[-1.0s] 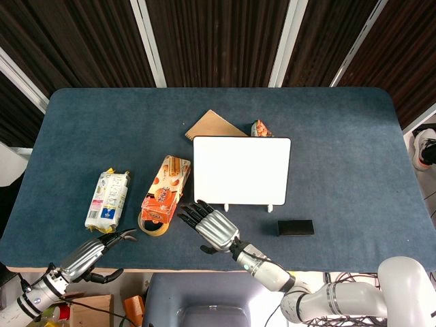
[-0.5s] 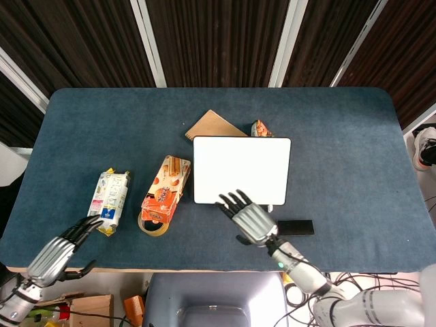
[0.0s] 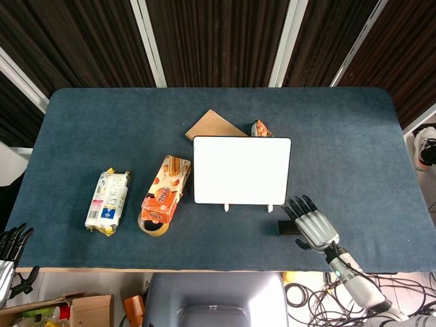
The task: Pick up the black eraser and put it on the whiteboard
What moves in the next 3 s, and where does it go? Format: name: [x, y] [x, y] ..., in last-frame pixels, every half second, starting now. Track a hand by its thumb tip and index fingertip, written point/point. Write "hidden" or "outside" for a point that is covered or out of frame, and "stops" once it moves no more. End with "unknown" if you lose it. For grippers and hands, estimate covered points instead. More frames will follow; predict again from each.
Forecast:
black eraser: [296, 228] [296, 228] [295, 228] [284, 215] [265, 189] [255, 175] [251, 169]
right robot hand: [296, 240]/[282, 206] [298, 243]/[287, 218] [294, 240]/[286, 218] [284, 225]/[275, 205] [267, 200]/[256, 178] [257, 185]/[245, 165] [253, 180]/[240, 153]

